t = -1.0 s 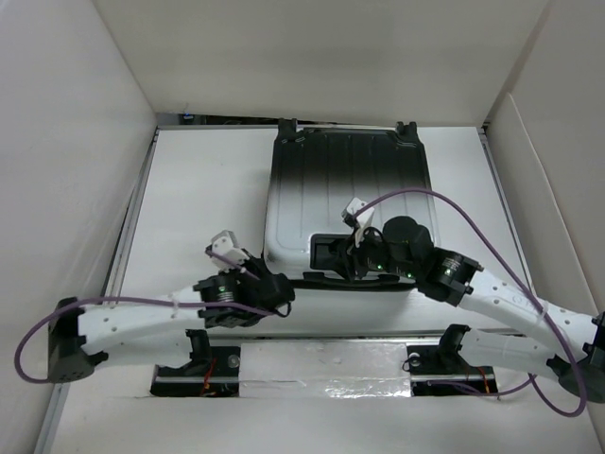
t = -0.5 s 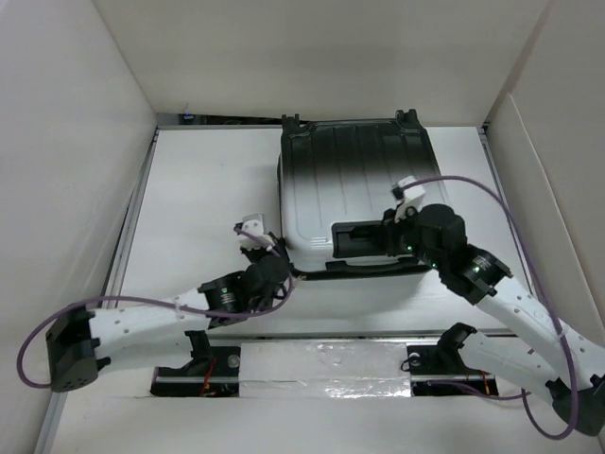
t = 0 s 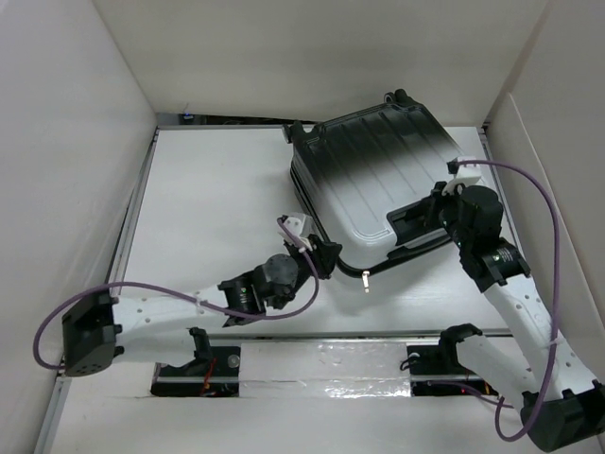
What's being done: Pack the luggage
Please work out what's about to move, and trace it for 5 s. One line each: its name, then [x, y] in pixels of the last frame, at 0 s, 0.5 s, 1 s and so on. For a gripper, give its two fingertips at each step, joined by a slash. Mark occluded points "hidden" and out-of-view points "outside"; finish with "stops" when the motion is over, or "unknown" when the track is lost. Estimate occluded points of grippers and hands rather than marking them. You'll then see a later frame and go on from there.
black and silver hard-shell suitcase: [383, 183] [383, 183] [383, 183] [381, 183] [375, 185] [369, 186] [366, 186] [373, 172] [377, 167] stops
robot's left gripper: [336, 244]/[338, 244] [354, 289]/[370, 297] [364, 283]/[371, 285] [358, 285]/[358, 285] [332, 285]/[332, 285] [312, 282]/[312, 282] [313, 276]/[313, 276] [330, 254]/[330, 254] [343, 254]/[343, 254] stops
robot's right gripper: [422, 198]/[422, 198] [413, 203]/[417, 202] [392, 219]/[396, 217] [392, 219]/[398, 217] [406, 213]/[410, 212] [405, 213]/[408, 213] [391, 247]/[399, 245] [386, 255]/[412, 254] [402, 227]/[415, 232] [398, 228]/[406, 230] [395, 223]/[399, 226]

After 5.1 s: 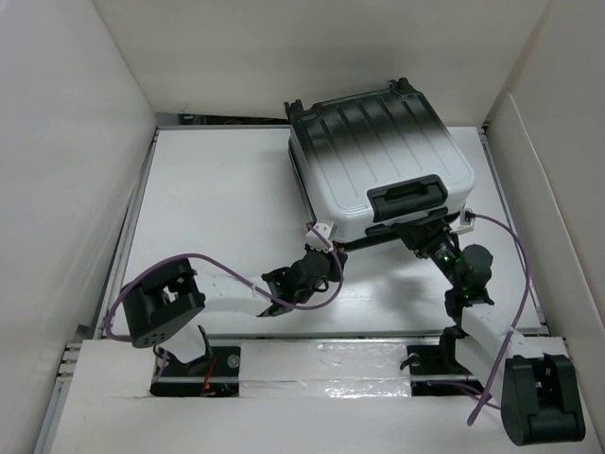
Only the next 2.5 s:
robot's left gripper: [345, 255]/[345, 255] [344, 257]/[344, 257] [321, 255]/[321, 255] [306, 236]/[306, 236] [248, 221]/[272, 212] [237, 219]/[262, 210]
robot's right gripper: [395, 221]/[400, 225] [404, 222]/[407, 225] [405, 226]/[409, 229] [405, 227]/[409, 230] [383, 236]/[389, 238] [334, 263]/[335, 262]

